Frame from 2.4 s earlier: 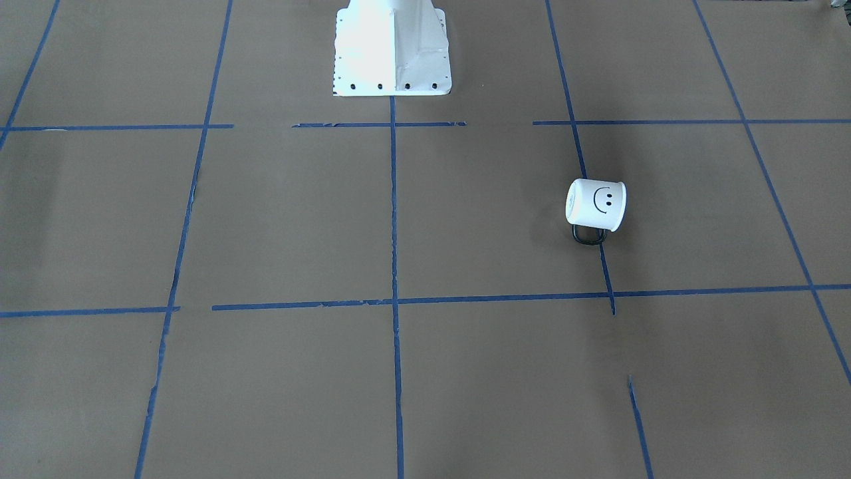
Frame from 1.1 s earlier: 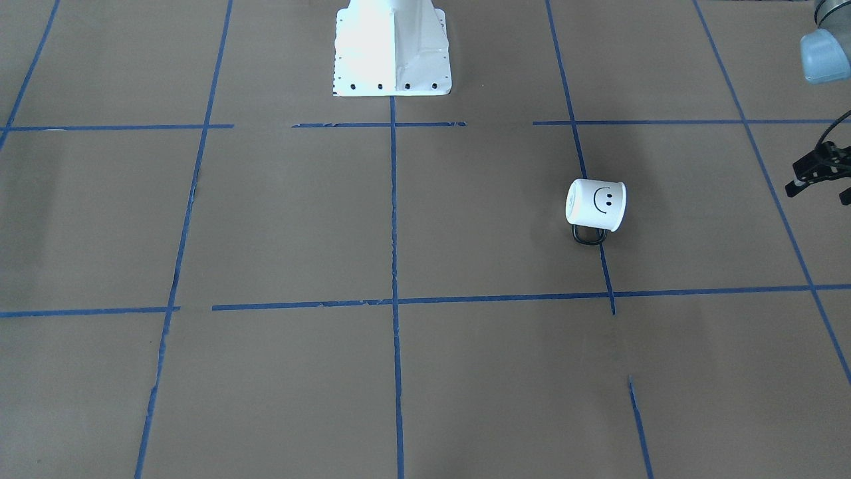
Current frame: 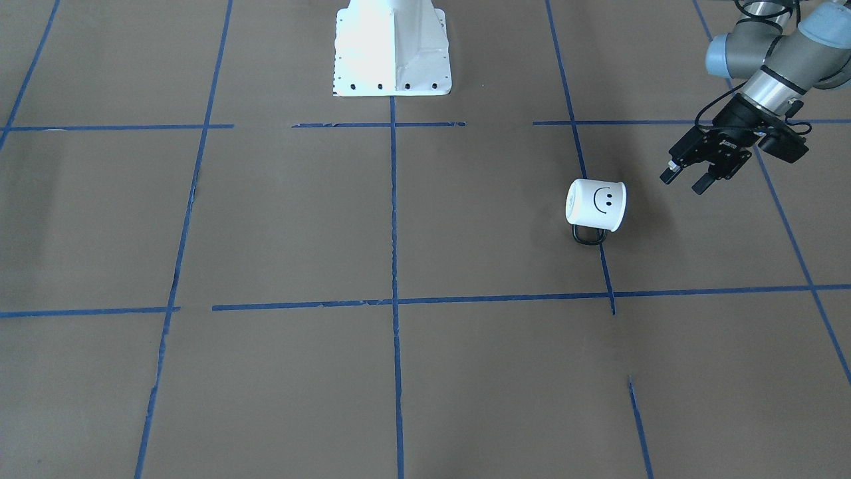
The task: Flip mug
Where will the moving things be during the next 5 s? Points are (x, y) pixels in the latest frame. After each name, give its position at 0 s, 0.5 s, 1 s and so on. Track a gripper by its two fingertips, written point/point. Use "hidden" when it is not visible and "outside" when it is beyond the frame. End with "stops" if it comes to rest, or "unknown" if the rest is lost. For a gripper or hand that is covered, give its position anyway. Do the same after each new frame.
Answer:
white smiley mug with black handle: (594, 208) (594, 208) (593, 206) (581, 204) (563, 201) (536, 203) (487, 207) (434, 212) (387, 215) stops
robot's left gripper: (693, 193)/(663, 183) (655, 214)/(632, 196) (613, 211)/(592, 192) (581, 188)/(570, 176) (551, 184)/(550, 182) (522, 189)/(521, 187) (468, 189)/(465, 188) (384, 201)/(380, 201) (374, 211)/(370, 212) (386, 205)/(358, 213) (446, 172)/(396, 179)

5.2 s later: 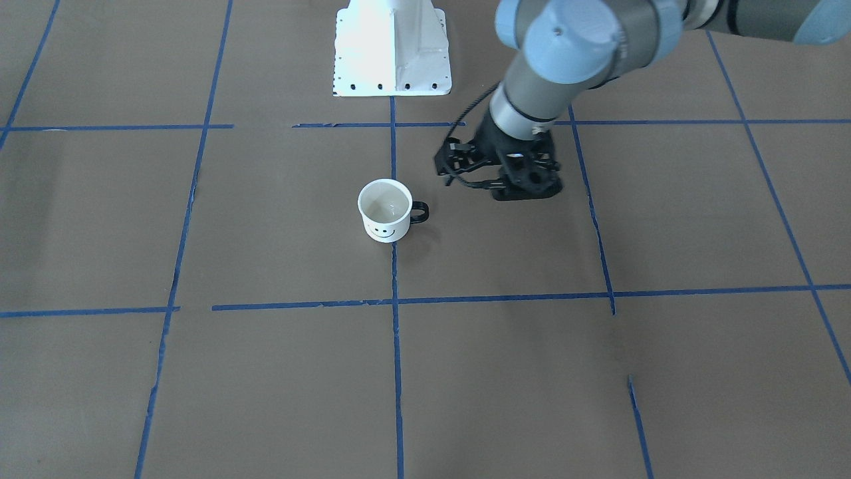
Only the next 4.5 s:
robot's left gripper: (498, 177)/(448, 179) (713, 211)/(659, 197) outside outside stops

